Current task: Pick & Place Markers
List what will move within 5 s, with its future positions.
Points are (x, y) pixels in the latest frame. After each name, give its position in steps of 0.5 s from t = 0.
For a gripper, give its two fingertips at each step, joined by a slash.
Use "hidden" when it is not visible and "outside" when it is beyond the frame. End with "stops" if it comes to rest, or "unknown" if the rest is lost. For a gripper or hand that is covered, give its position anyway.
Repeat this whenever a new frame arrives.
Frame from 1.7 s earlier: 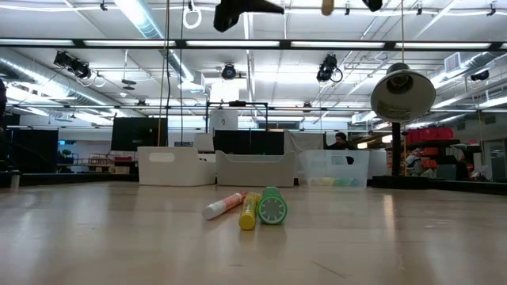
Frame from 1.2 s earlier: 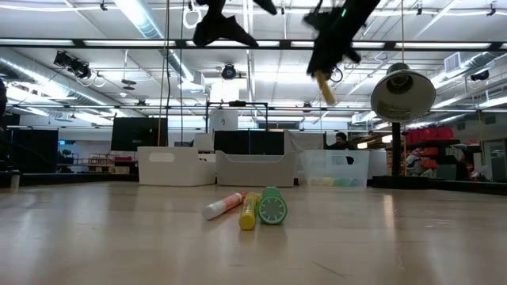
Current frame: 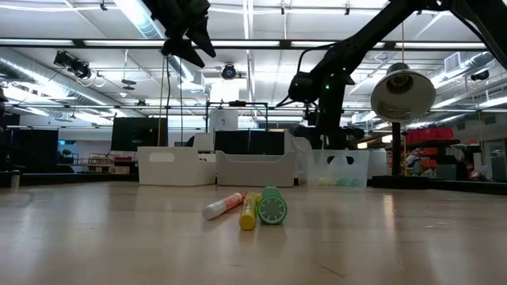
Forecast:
red and white marker: (225, 205) (225, 205) (225, 205) (225, 205) (225, 205) (226, 205) (206, 201) (179, 199) (147, 196) (169, 187) (263, 74)
robot's left gripper: (203, 66)/(214, 56) (207, 62)/(217, 51) (220, 32)/(233, 16) (214, 55)/(242, 26) (185, 162)/(232, 146) (186, 206)/(234, 198) (160, 212)/(189, 212) (135, 225)/(140, 226) (140, 199)/(144, 199) (158, 189)/(163, 188) (254, 81)/(258, 78)
robot's right gripper: (317, 163)/(327, 163) (302, 107)/(312, 111) (317, 35)/(322, 42) (354, 26)/(355, 34) (374, 7)/(374, 10) (373, 6)/(373, 7) (373, 5)/(373, 6) (373, 5)/(372, 6) (373, 4)/(373, 5) (372, 5)/(372, 6) (370, 32)/(370, 35)

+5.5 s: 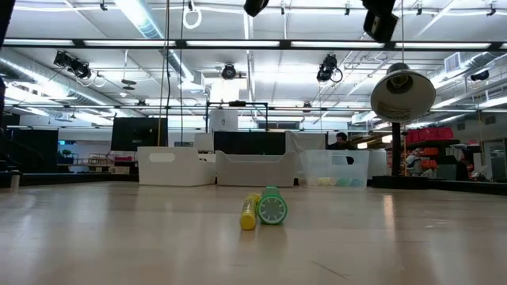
red and white marker: hidden hidden (345, 3) (320, 41) (304, 75) (290, 107) (276, 138) hidden hidden hidden hidden
robot's left gripper: outside outside (302, 30)/(319, 4) (247, 69)/(261, 53) (219, 65)/(228, 48) (206, 24)/(209, 0) (198, 30)/(203, 8) (189, 44)/(195, 26) (194, 58)/(202, 42) (207, 79)/(218, 56) (213, 155)/(248, 131)
robot's right gripper: outside outside outside (322, 21)/(323, 22) (276, 61)/(278, 62) (270, 117)/(272, 118) (268, 140)/(270, 140) (266, 133)/(273, 135) (277, 61)/(283, 66) (332, 13)/(332, 19) outside

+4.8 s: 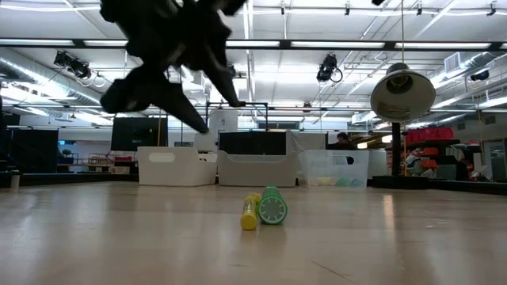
green marker: (272, 206) (272, 206) hidden hidden hidden hidden hidden (373, 82) (332, 102) (326, 129) (332, 156)
yellow marker: (250, 211) (250, 211) (226, 209) (181, 207) (137, 205) stops
robot's left gripper: (207, 129)/(235, 104) (230, 186)/(265, 167) (220, 216)/(245, 208) (206, 207)/(210, 206) (172, 112)/(172, 112) (155, 89)/(156, 88) (154, 87)/(156, 85) (172, 94)/(179, 88) (175, 106)/(178, 103) (186, 93)/(188, 90) (184, 90)/(184, 86)
robot's right gripper: (377, 4)/(375, 7) outside outside outside outside outside outside (481, 108)/(475, 112) (327, 92)/(330, 93) (329, 147)/(333, 147) (331, 160)/(338, 160)

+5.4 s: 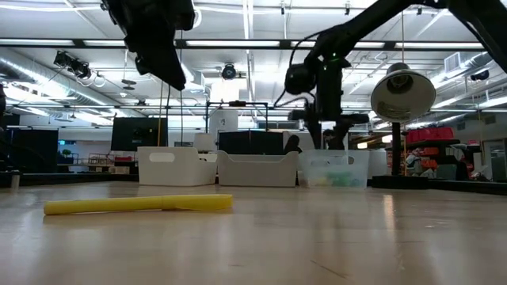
yellow marker: (139, 204) (139, 204) (139, 204) (139, 204) (140, 203) (159, 179) (192, 121) (194, 100) (172, 133) (167, 152) (169, 156)
robot's left gripper: (182, 88)/(182, 83) (177, 78)/(179, 69) (181, 61)/(182, 35) (171, 162)/(178, 152) (149, 220)/(149, 227) (151, 217)/(152, 218) (217, 109)/(219, 108) (195, 86)/(196, 85) (173, 139)/(175, 139) (173, 160)/(176, 160) (173, 161)/(176, 161)
robot's right gripper: (320, 154)/(335, 155) (293, 70)/(303, 78) outside outside outside outside outside outside outside/(316, 6) stops

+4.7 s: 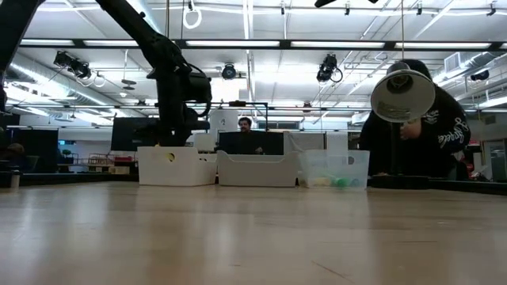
robot's left gripper: (174, 161)/(177, 161) (172, 161)/(176, 161) (169, 161)/(173, 161) (167, 161)/(177, 161) (175, 140)/(186, 137) (189, 81)/(198, 74) (200, 65)/(209, 55) (216, 46)/(225, 34) (215, 44)/(225, 31) (216, 39)/(226, 26) (214, 39)/(225, 27)
robot's right gripper: outside/(317, 6) outside/(317, 6) outside outside outside outside outside outside (402, 19)/(402, 19) (391, 66)/(391, 66) (391, 82)/(391, 83)

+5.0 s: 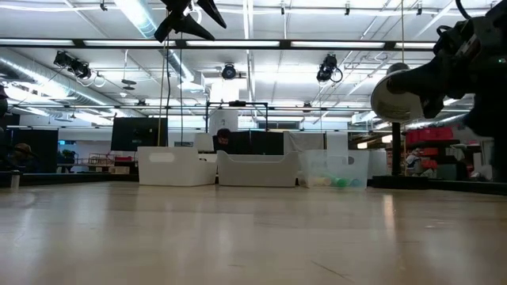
robot's left gripper: (214, 39)/(225, 27) (214, 38)/(224, 27) (198, 18)/(205, 5) (175, 13)/(175, 6) (164, 7)/(164, 7) (160, 3)/(160, 3) outside (124, 6)/(124, 6) (126, 65)/(126, 65) (127, 70)/(127, 70) (128, 71)/(127, 71)
robot's right gripper: (391, 82)/(391, 83) (391, 81)/(391, 83) (397, 64)/(396, 66) stops

